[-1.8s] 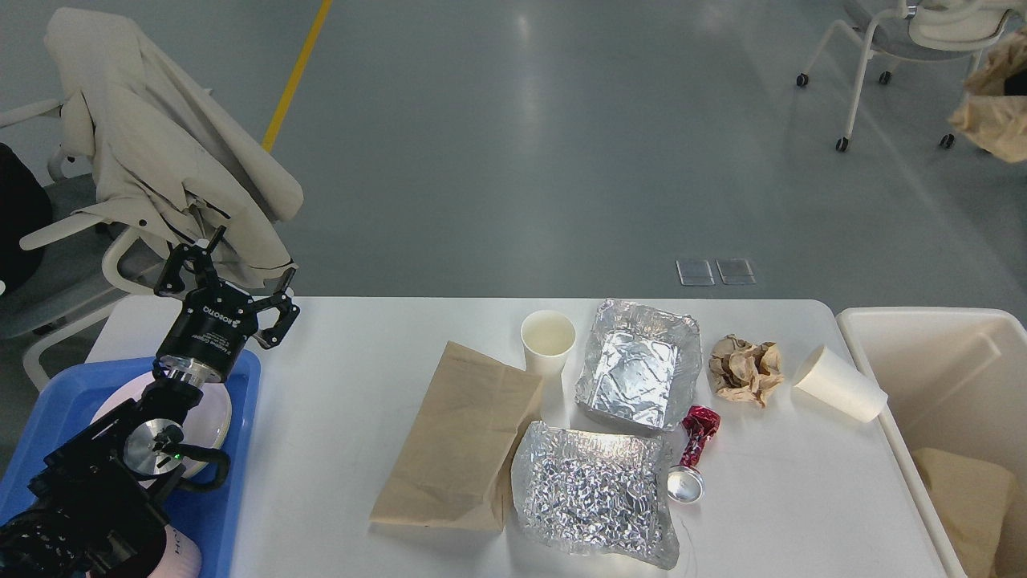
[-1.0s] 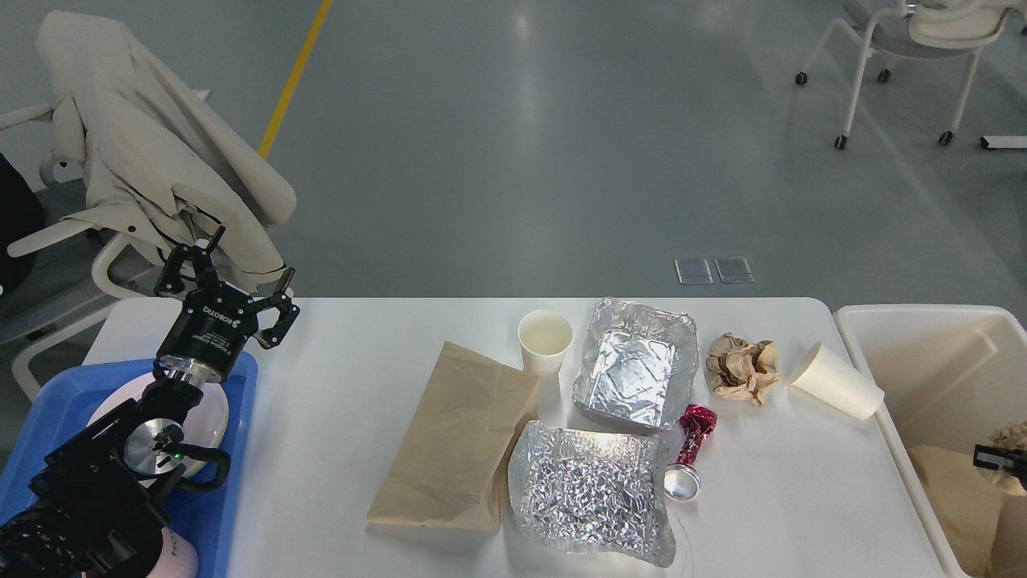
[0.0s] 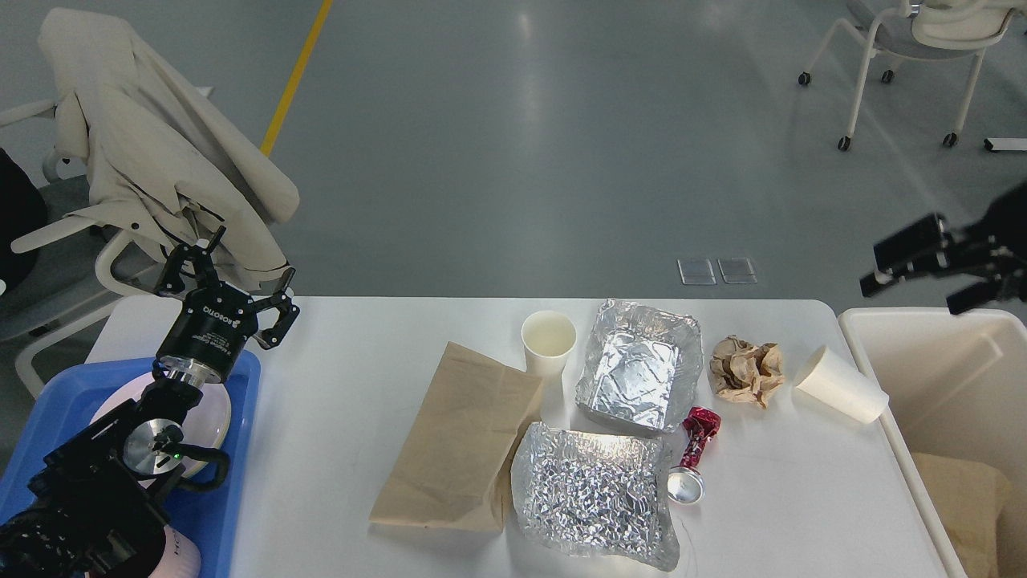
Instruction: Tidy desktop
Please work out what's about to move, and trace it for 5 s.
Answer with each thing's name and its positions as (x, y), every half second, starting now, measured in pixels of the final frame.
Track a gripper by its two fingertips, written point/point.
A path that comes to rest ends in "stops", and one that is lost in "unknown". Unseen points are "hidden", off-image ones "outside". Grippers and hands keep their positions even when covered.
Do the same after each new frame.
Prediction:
white paper cup: (839, 384) (839, 384) (839, 384) (839, 384) (828, 395) (824, 408) (845, 390) (945, 233) hidden hidden (988, 538)
robot's right gripper: (850, 256)/(930, 270) (876, 237)/(954, 238) (859, 337)/(926, 343) (846, 354)/(909, 370) (823, 353)/(871, 394) (814, 378)/(840, 404) (838, 386)/(838, 386) (961, 295)/(961, 295) outside (1024, 485)/outside (1012, 487)/outside

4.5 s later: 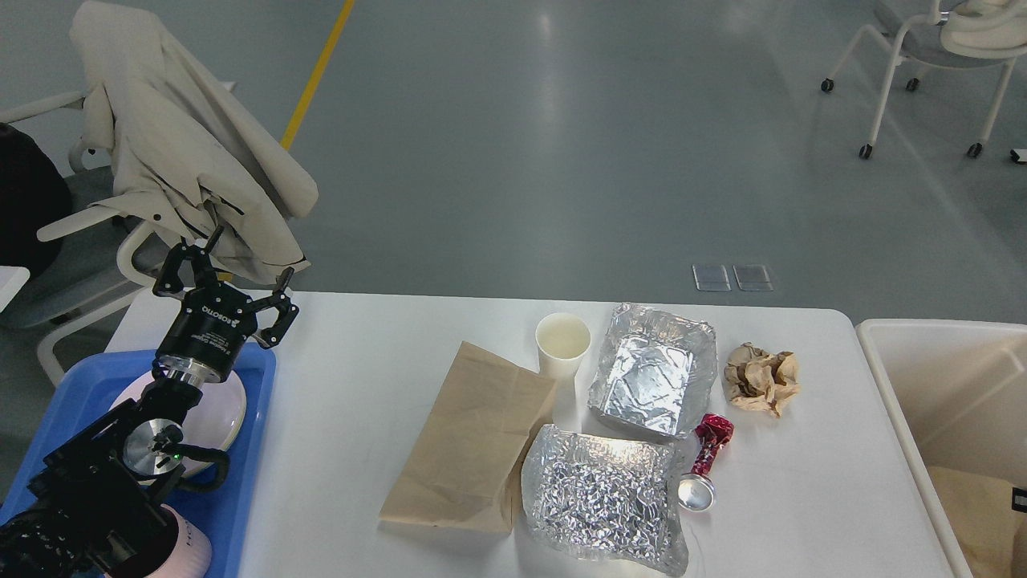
flat brown paper bag: (459, 442) (459, 442) (459, 442) (459, 442) (459, 442) (459, 442) (459, 442) (459, 442) (474, 408) (518, 306) (657, 100)
crinkled flattened foil sheet: (594, 493) (594, 493) (594, 493) (594, 493) (594, 493) (594, 493) (594, 493) (594, 493) (600, 492) (618, 488) (623, 488)
crushed red can: (692, 454) (692, 454) (692, 454) (692, 454) (692, 454) (692, 454) (692, 454) (692, 454) (696, 455) (711, 459) (712, 459)
robot's right gripper: (1025, 482)/outside (1012, 487)/outside (945, 417)/(1020, 448) (749, 185)/(835, 191) (475, 278)/(558, 281) (455, 350)/(521, 375) (473, 404)/(533, 435) (480, 443)/(508, 461) (498, 463)/(498, 463) (538, 353)/(538, 353) (717, 48)/(717, 48)

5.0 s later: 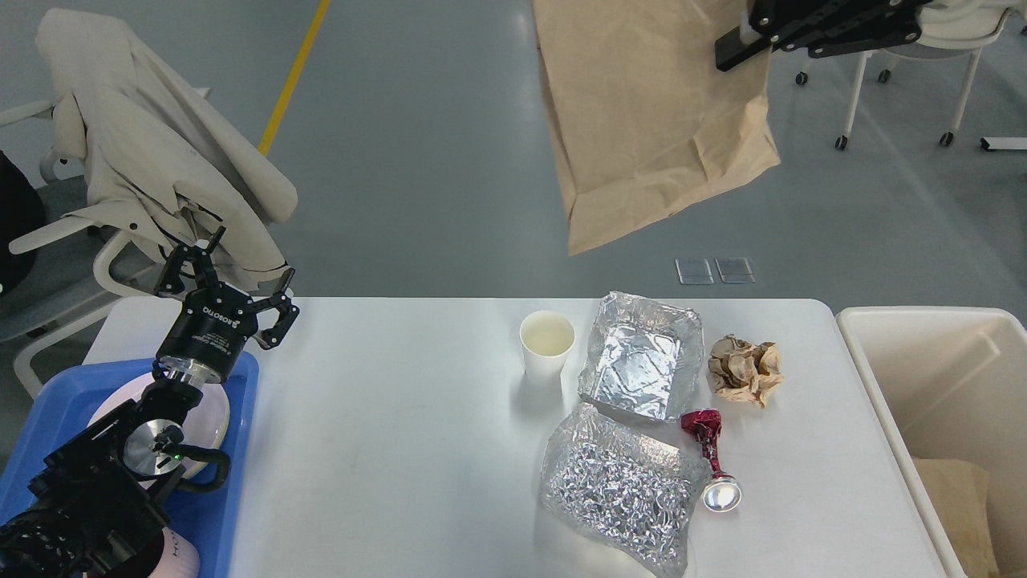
flat brown paper bag: (655, 100) (976, 208) (1010, 406) (961, 434) (913, 414) (903, 401) stops
crinkled flattened foil sheet: (623, 488) (623, 488) (623, 488) (623, 488) (623, 488) (623, 488) (623, 488) (623, 488) (620, 488) (640, 424) (820, 157)
robot's right gripper: (716, 49)/(716, 49) outside outside (1007, 409)/outside (864, 379)/(947, 396) (789, 239)/(876, 237) (720, 474)/(787, 482) (658, 489)/(720, 509) (679, 500)/(679, 500) (699, 480)/(699, 480) (877, 103)/(877, 103)

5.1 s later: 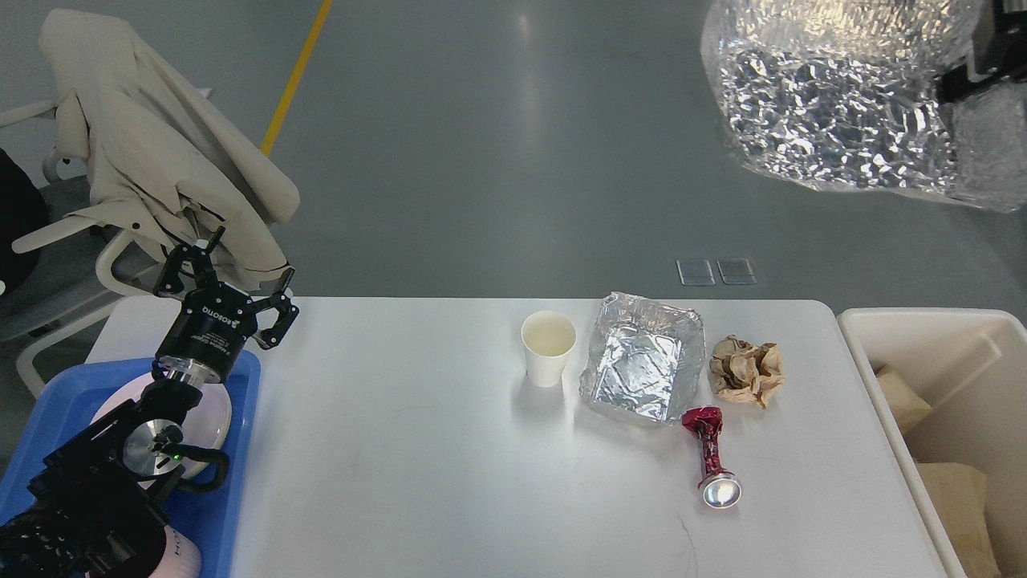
crinkled flattened foil sheet: (867, 90) (993, 310) (965, 445) (916, 451) stops
aluminium foil tray: (642, 358) (642, 358) (642, 358) (642, 358) (642, 358) (642, 358) (642, 358) (642, 358) (642, 358) (658, 295) (676, 229)
robot's right gripper: (929, 79)/(929, 79) outside (998, 448)/outside (995, 443)/outside (804, 350)/(879, 359) (677, 209)/(755, 209) (637, 288)/(699, 302) (648, 325)/(706, 337) (663, 354)/(720, 367) (697, 375)/(697, 375) (697, 363)/(697, 363)

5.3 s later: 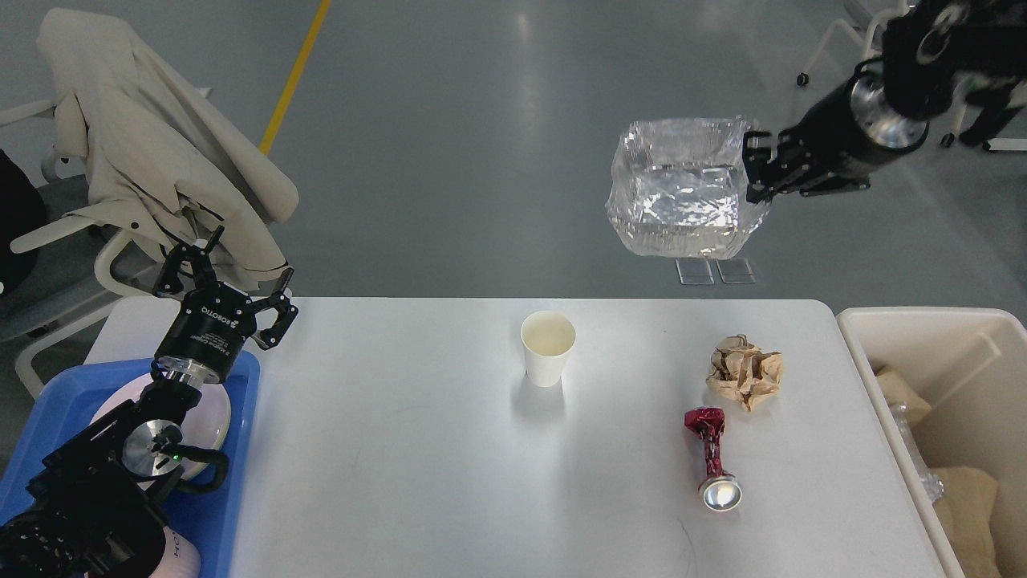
aluminium foil tray: (687, 188) (845, 152) (969, 315) (961, 436) (937, 466) stops
crushed red can: (712, 459) (712, 459) (712, 459) (712, 459) (712, 459) (712, 459) (712, 459) (712, 459) (712, 459) (767, 371) (867, 208)
robot's right gripper: (747, 221)/(747, 221) (921, 113)/(921, 113) outside (1019, 411)/outside (864, 343)/(938, 365) (772, 88)/(866, 87) (692, 390)/(755, 401) (682, 428)/(741, 436) (712, 437)/(712, 437) (707, 429)/(707, 429) (824, 193)/(824, 193)

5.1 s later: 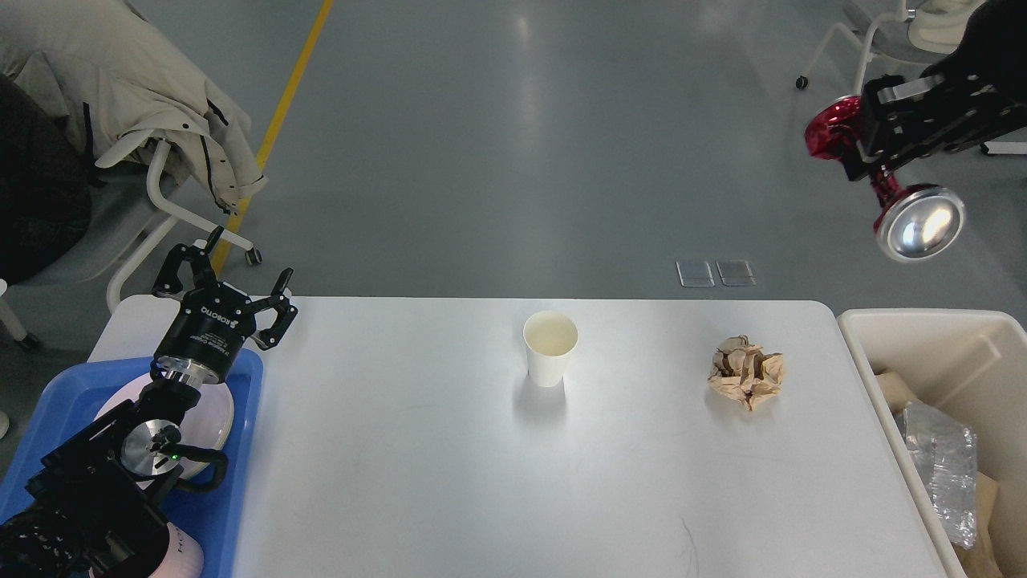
crushed red can: (884, 180) (976, 304) (993, 438) hidden hidden hidden hidden hidden hidden hidden hidden
crumpled brown paper ball: (745, 372) (745, 372) (745, 372) (745, 372) (745, 372) (745, 372) (745, 372) (745, 372) (740, 370) (746, 348) (751, 334)
robot's right gripper: (851, 160)/(851, 160) outside (990, 453)/(999, 454) (950, 445)/outside (822, 416)/(896, 424) (729, 189)/(812, 177) (729, 293)/(791, 298) (728, 332)/(786, 345) (718, 351)/(775, 363) (743, 374)/(743, 374) (834, 215)/(834, 215)

